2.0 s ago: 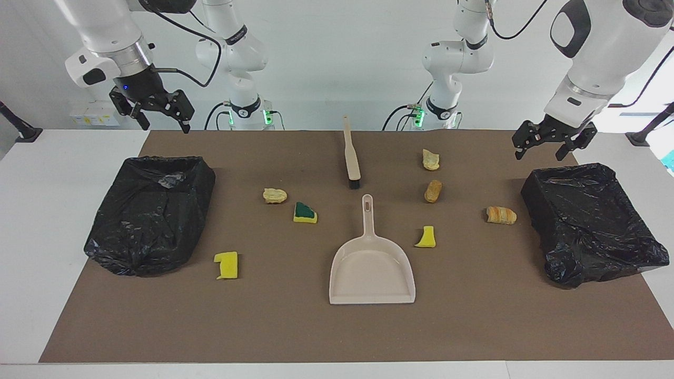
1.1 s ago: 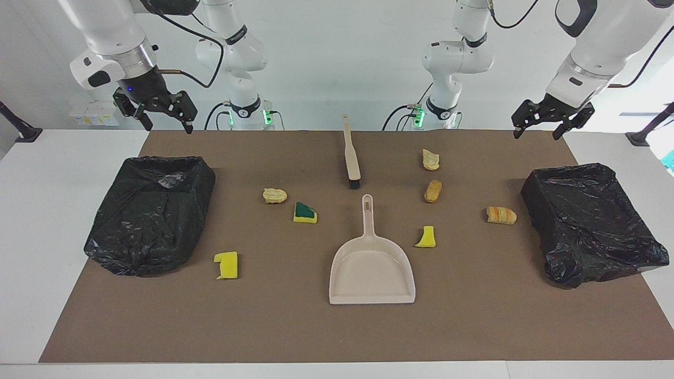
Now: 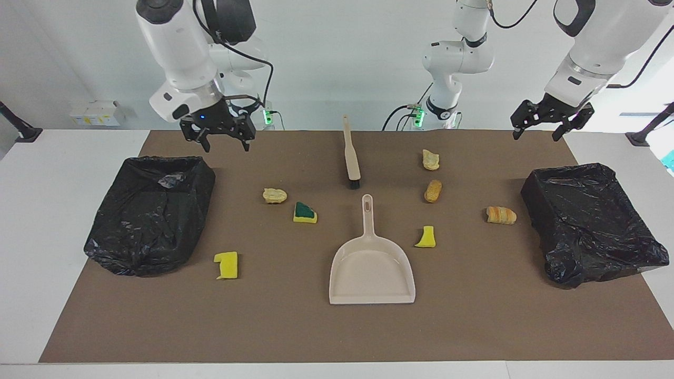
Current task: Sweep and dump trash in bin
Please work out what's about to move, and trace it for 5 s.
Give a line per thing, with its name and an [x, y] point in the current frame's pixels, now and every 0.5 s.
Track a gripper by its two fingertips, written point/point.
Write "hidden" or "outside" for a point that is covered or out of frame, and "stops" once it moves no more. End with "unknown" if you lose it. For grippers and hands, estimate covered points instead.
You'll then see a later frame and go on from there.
beige dustpan: [372, 264] [372, 264] [372, 264] [372, 264] [372, 264] [362, 265] [339, 265] [324, 259] [319, 244] [323, 225] [322, 222]
robot's left gripper: [519, 136]/[555, 137] [519, 134]/[556, 135] [499, 131]/[535, 133] [462, 132]/[496, 134] [439, 131]/[471, 134] [410, 126]/[440, 126] [380, 126]/[407, 126] [353, 126]/[378, 123] [334, 133]/[356, 129] [332, 134]/[352, 130] [340, 132]/[346, 131]
robot's right gripper: [211, 150]/[247, 149] [274, 179]/[308, 179] [317, 200]/[349, 202] [351, 214]/[380, 215] [357, 216]/[373, 216] [356, 217]/[366, 218] [329, 214]/[340, 213] [289, 211]/[299, 207] [272, 215]/[279, 207] [275, 209]/[279, 200] [275, 206]/[279, 197]

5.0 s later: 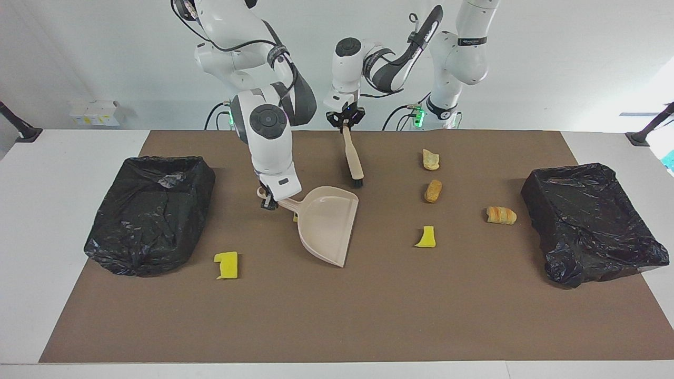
beige dustpan: [322, 222] [323, 216] [331, 211] [342, 210] stops
beige hand brush: [353, 156] [380, 152] [418, 150] [455, 152] [448, 155] [429, 165] [411, 186] [406, 194] [454, 202] [509, 204] [524, 203]
pale bread chunk: [431, 160] [431, 160] [431, 160] [431, 160] [427, 161] [414, 166] [394, 177] stops
oval brown bread roll: [433, 191] [433, 191] [433, 191] [433, 191] [433, 191] [428, 196] [415, 210] [402, 221] stops
robot's left gripper: [339, 132]/[346, 131] [362, 128]/[369, 126] [400, 123]/[407, 120] [432, 128]/[437, 124] [424, 134]/[429, 129] [398, 143]/[403, 140] [382, 164]/[387, 161] [375, 171]/[381, 167] [423, 168]/[429, 166] [488, 170]/[496, 169] [505, 170]/[513, 168]
robot's right gripper: [275, 206]/[279, 197] [275, 206]/[278, 197] [290, 207]/[291, 197] [300, 212]/[300, 203] stops

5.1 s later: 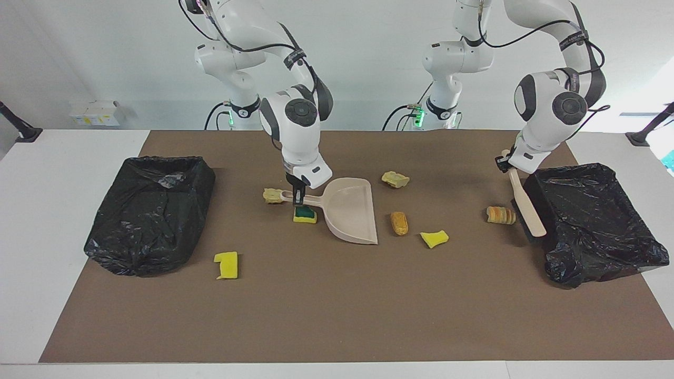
beige hand brush: [526, 203] [503, 210] [452, 209] [410, 199] [378, 183] [381, 169] [404, 154] [410, 150] [406, 156] [397, 169] [378, 177]
pale bread chunk: [395, 179] [395, 179] [395, 179] [395, 179] [395, 179] [395, 179] [395, 179] [395, 179] [395, 179] [390, 182] [374, 195]
oval brown bread roll: [399, 223] [399, 223] [399, 223] [383, 217] [352, 207] [340, 206] [340, 206] [334, 204] stops
striped croissant: [501, 215] [488, 218] [436, 218] [394, 207] [365, 193] [361, 191] [363, 192] [356, 188] stops
small yellow sponge piece: [434, 238] [434, 238] [432, 238] [390, 235] [370, 226] [380, 212] [412, 192] [416, 188] [416, 193] [422, 200] [408, 211]
robot's left gripper: [505, 170]/[512, 169] [489, 177]/[496, 176] [446, 177]/[453, 178] [415, 171]/[422, 172] [376, 154]/[383, 156] [379, 136]/[386, 136] [387, 120]/[394, 119] [393, 118]/[399, 116] [387, 126]/[394, 124] [375, 143]/[381, 141] [354, 152]/[360, 150]

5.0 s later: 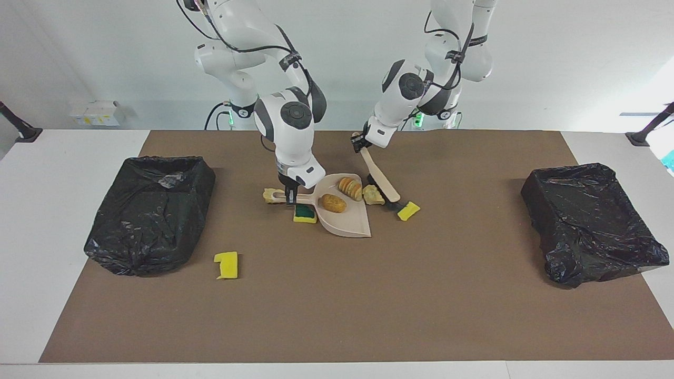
beige hand brush: [378, 177] [356, 178] [351, 175] [349, 171] [359, 171] [377, 174] [389, 173] [426, 178] [437, 186] [446, 196] [435, 202]
pale bread chunk: [374, 195] [352, 201] stops
small yellow sponge piece: [409, 211] [377, 218] [373, 211] [366, 209] [369, 210] [382, 218] [382, 216] [401, 214] [406, 215] [413, 219] [413, 219]
robot's left gripper: [355, 152]/[361, 150] [332, 150]/[338, 149] [327, 148]/[333, 146] [324, 141]/[330, 140] [336, 138]/[342, 138] [367, 144]/[374, 144] [389, 141]/[396, 143] [432, 148]/[439, 150] [444, 157]/[451, 159] [448, 169]/[455, 170] [431, 173]/[438, 174]

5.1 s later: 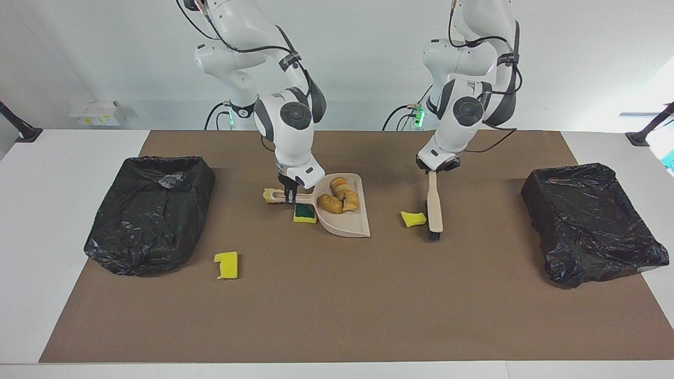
beige dustpan: [336, 204] [336, 204] [340, 204] [339, 206] [338, 207] [336, 208] [336, 208] [335, 208] [333, 209] [328, 208] [315, 202]
beige hand brush: [434, 203] [387, 192] [370, 184] [374, 183] [383, 182] [378, 184] [362, 184] [355, 177] [358, 164] [369, 156] [385, 155]
pale bread chunk: [351, 203] [352, 203] [351, 205] [351, 206] [351, 207] [348, 208] [346, 209] [344, 210] [344, 210] [339, 208] [325, 202]
oval brown bread roll: [330, 203] [332, 203] [334, 201] [333, 203] [332, 203] [330, 204] [329, 205] [328, 206] [326, 206] [321, 204] [306, 199]
striped croissant: [341, 188] [343, 188] [348, 189] [347, 191] [347, 192] [344, 193] [344, 193] [343, 194] [343, 194] [337, 192] [324, 185]
small yellow sponge piece: [413, 219] [365, 212] [361, 215] [365, 214] [372, 210] [369, 210] [360, 211] [359, 212] [362, 209] [356, 206] [343, 200]
robot's left gripper: [427, 173]/[434, 173] [378, 163]/[385, 163] [355, 156]/[361, 156] [361, 156]/[368, 156] [370, 154]/[377, 153] [365, 160]/[372, 159] [341, 156]/[348, 156] [338, 151]/[344, 151] [339, 131]/[346, 130] [358, 130]/[365, 128] [375, 128]/[382, 127]
robot's right gripper: [290, 206]/[290, 198] [291, 205]/[292, 196] [297, 202]/[298, 194] [295, 203]/[296, 195] [294, 204]/[295, 196] [292, 204]/[293, 196] [292, 204]/[293, 196] [291, 205]/[292, 196] [289, 205]/[291, 196] [286, 205]/[288, 197] [272, 201]/[275, 192]

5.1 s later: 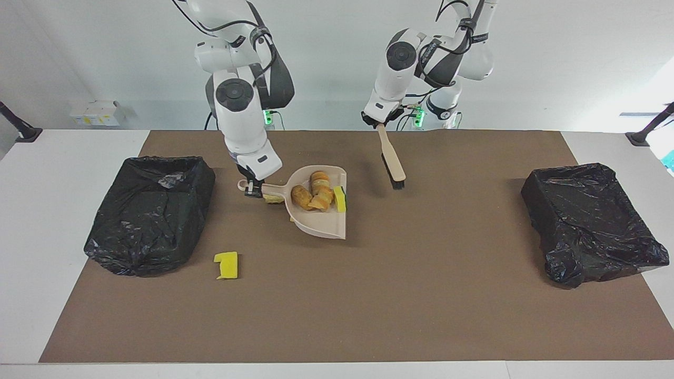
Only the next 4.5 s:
beige dustpan: [312, 200] [267, 188] [212, 179] [158, 175] [122, 180] [106, 184] [104, 183] [110, 180] [119, 180] [164, 185]
beige hand brush: [390, 155] [372, 153] [366, 153] stops
pale bread chunk: [321, 200] [276, 190] [221, 182] [166, 178] [131, 183] [129, 202] [135, 219] stops
oval brown bread roll: [302, 197] [257, 186] [202, 176] [148, 171] [113, 173] [106, 179] [132, 194] [159, 208] [170, 212] hidden
striped croissant: [320, 183] [277, 170] [226, 161] [175, 159] [142, 165] [134, 173] [153, 179] [168, 181] [165, 182] hidden
small yellow sponge piece: [339, 198] [297, 184] [243, 176] [189, 175] [155, 183] [147, 193] [149, 199] [150, 201] [154, 199] hidden
robot's left gripper: [374, 127]/[381, 126] [357, 132]/[363, 131] [353, 136]/[359, 135] [353, 134]/[359, 133] [352, 128]/[358, 128] [353, 128]/[360, 128] [351, 130]/[363, 129] [347, 136]/[366, 134] [374, 159]/[399, 155] [419, 157]/[447, 150]
robot's right gripper: [261, 197]/[263, 188] [213, 190]/[215, 180] [155, 179]/[159, 169] [93, 169]/[98, 160] [59, 164]/[66, 155] [37, 152]/[46, 144] [43, 145]/[53, 137] [36, 136]/[46, 128] [49, 137]/[59, 129] [102, 151]/[112, 143]

